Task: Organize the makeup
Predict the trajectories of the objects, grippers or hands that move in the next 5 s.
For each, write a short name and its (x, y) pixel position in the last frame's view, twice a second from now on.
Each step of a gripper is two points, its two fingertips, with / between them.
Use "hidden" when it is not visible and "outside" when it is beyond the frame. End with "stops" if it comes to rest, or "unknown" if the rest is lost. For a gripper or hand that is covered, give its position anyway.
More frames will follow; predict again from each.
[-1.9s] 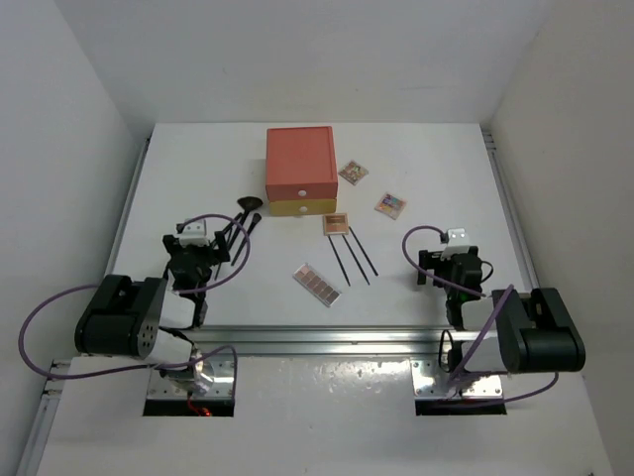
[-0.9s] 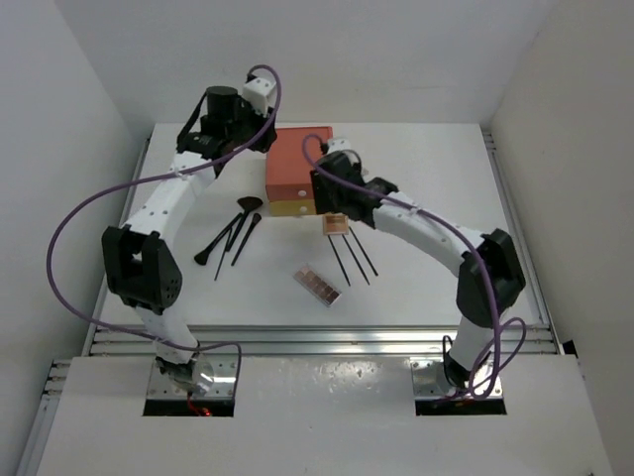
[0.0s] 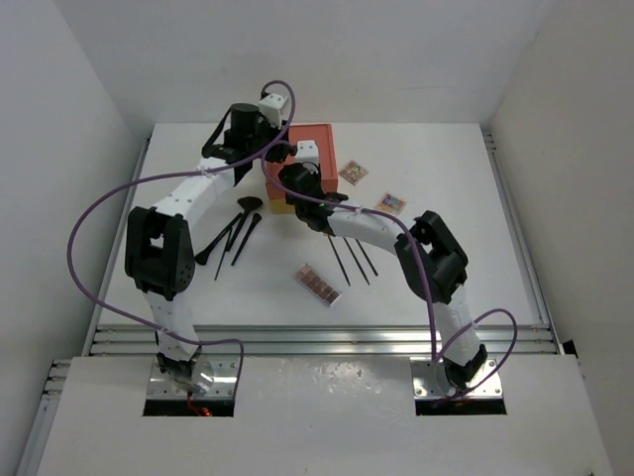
red drawer: (301, 166) (301, 165) (301, 162) (301, 160) (302, 163) (306, 181) (307, 191) stops
robot's left gripper: (280, 143)/(290, 147) (280, 146)/(289, 150) (280, 146)/(289, 150) (280, 147)/(289, 151) (280, 148)/(289, 152) (279, 150)/(289, 153) (266, 135)/(289, 144) (215, 190)/(232, 198) (205, 226)/(222, 234) (214, 234)/(214, 234) (217, 151)/(219, 152)
robot's right gripper: (298, 184)/(309, 184) (303, 187)/(314, 187) (300, 181)/(313, 181) (302, 182)/(308, 182) (304, 181)/(308, 181) (308, 206)/(312, 205) (291, 229)/(322, 221) (313, 255)/(341, 235) (335, 258)/(354, 244) (343, 257)/(359, 247) (377, 248)/(383, 247)

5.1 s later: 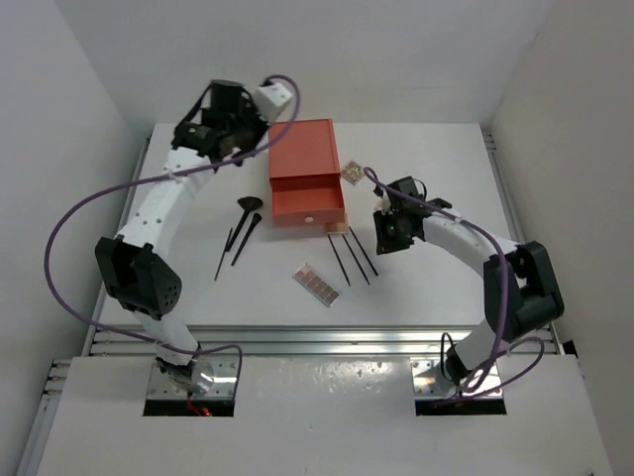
large black powder brush: hidden (295, 192) (302, 194) (311, 198) stops
slim black eyebrow brush: (224, 254) (224, 254) (224, 254) (224, 254) (224, 254) (224, 254) (224, 254) (223, 254) (223, 254) (219, 253) (216, 231)
thin black makeup brush: (364, 251) (364, 251) (364, 251) (364, 251) (365, 250) (377, 240) hidden (307, 204) (304, 208) stops
robot's left gripper: (257, 134)/(259, 136) (297, 192)/(298, 194) (305, 189)/(306, 191) (296, 179)/(305, 195) (253, 151)/(269, 158) (223, 209)/(239, 211) (216, 237)/(228, 239) (217, 238)/(226, 239) (217, 255)/(224, 256) (219, 255)/(219, 255) (216, 232)/(216, 232)
robot's right gripper: (380, 251)/(385, 251) (378, 255)/(385, 255) (370, 258)/(382, 257) (366, 254)/(378, 252) (370, 254)/(370, 254) (378, 205)/(378, 205) (314, 181)/(314, 181) (311, 201)/(318, 183) (318, 184)/(329, 165) (327, 194)/(340, 176) (345, 195)/(362, 180)

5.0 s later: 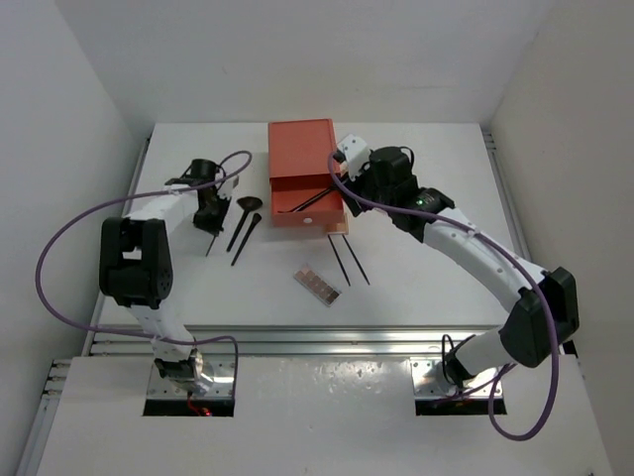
slim black eyebrow brush: (216, 231) (252, 176) (300, 193) (302, 205) (304, 208) stops
black fan brush: (243, 221) (243, 221) (243, 221) (243, 221) (243, 221) (240, 220) (233, 196) hidden hidden (315, 204) (315, 204)
robot's left gripper: (216, 232)/(216, 232) (261, 157)/(261, 157) (297, 193)/(298, 195) (283, 155)/(293, 162) (222, 209)/(239, 212) (227, 224)/(241, 227) (226, 220)/(228, 221) (272, 135)/(274, 136) (295, 184)/(304, 195) (254, 145)/(273, 152) (226, 235)/(248, 241)
robot's right gripper: (345, 195)/(362, 180) (364, 208)/(381, 197) (376, 215)/(394, 205) (375, 218)/(394, 207) (371, 221)/(392, 211) (371, 223)/(392, 212) (371, 223)/(392, 213) (371, 224)/(392, 214) (375, 232)/(396, 222) (376, 233)/(397, 222) (375, 237)/(397, 226)

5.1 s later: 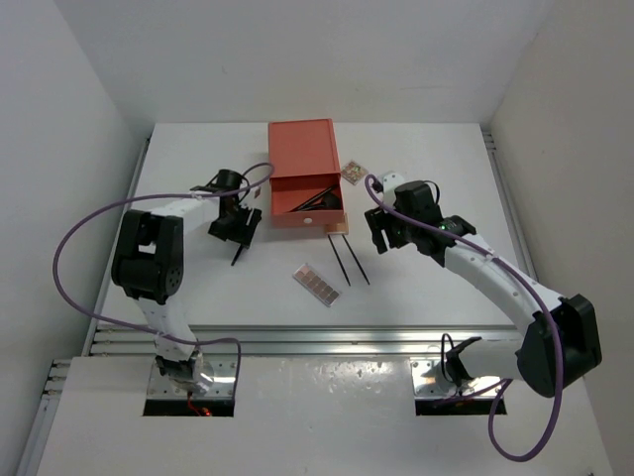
medium black blush brush: (247, 239) (239, 220) (243, 160) (292, 194) stops
thin black makeup brush: (356, 260) (356, 260) (356, 260) (356, 259) (363, 256) hidden hidden (307, 201) stops
robot's left gripper: (227, 238)/(248, 245) (234, 238)/(235, 238) (262, 141)/(262, 141) (290, 201)/(292, 203) (286, 185)/(299, 197) (277, 163)/(292, 173) (236, 164)/(253, 169) (226, 167)/(244, 172) stops
robot's right gripper: (376, 238)/(398, 227) (376, 240)/(397, 230) (362, 257)/(378, 253) (360, 265)/(375, 262) (368, 259)/(369, 259) (385, 247)/(385, 247) (327, 176)/(327, 176) (312, 194)/(323, 173) (344, 242)/(364, 232) (345, 268)/(360, 261) (345, 261)/(345, 261)

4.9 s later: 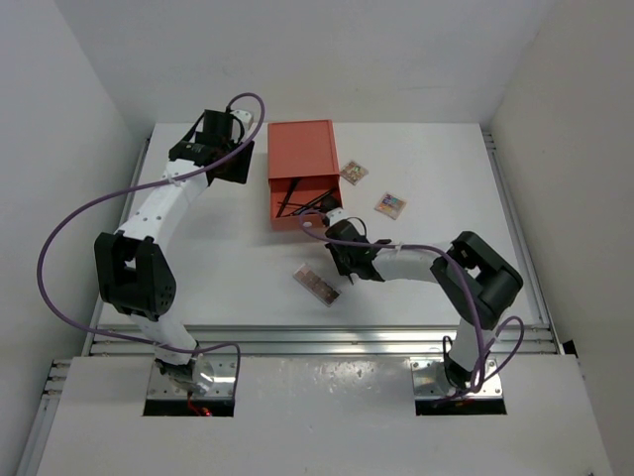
red drawer: (306, 198) (306, 198) (306, 198) (306, 198) (306, 198) (306, 195) (305, 181) (304, 163) (304, 161) (306, 160) (309, 158)
thin black makeup brush: (341, 260) (359, 271) hidden (313, 199) (313, 200) (313, 198) (313, 195) hidden hidden hidden hidden
robot's left gripper: (223, 170)/(241, 174) (221, 169)/(240, 174) (221, 169)/(239, 174) (217, 165)/(235, 170) (239, 138)/(257, 143) (268, 152)/(283, 158) (269, 151)/(283, 156) (270, 151)/(283, 156) stops
robot's right gripper: (344, 262)/(345, 261) (361, 272)/(361, 272) (322, 202)/(322, 202) (315, 199)/(318, 188) (325, 187)/(326, 186) (327, 236)/(327, 236) (315, 204)/(315, 204) (318, 191)/(318, 191) (306, 197)/(321, 198) (304, 199)/(319, 200) (310, 195)/(316, 195)

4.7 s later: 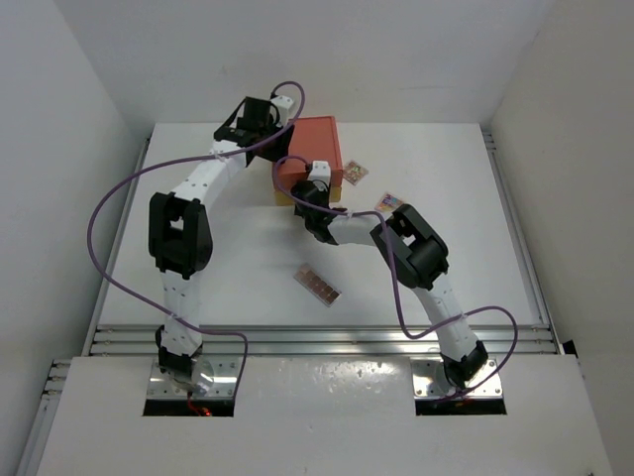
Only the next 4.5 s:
yellow drawer: (307, 176) (310, 174) (314, 182) stops
robot's right gripper: (306, 198)/(318, 198) (313, 195)/(317, 195) (318, 204)/(321, 204) (319, 228)/(319, 228) (319, 229)/(328, 226) (316, 209)/(329, 206) (317, 206)/(329, 205) (317, 209)/(328, 208) (319, 211)/(326, 209) (318, 206)/(322, 205)

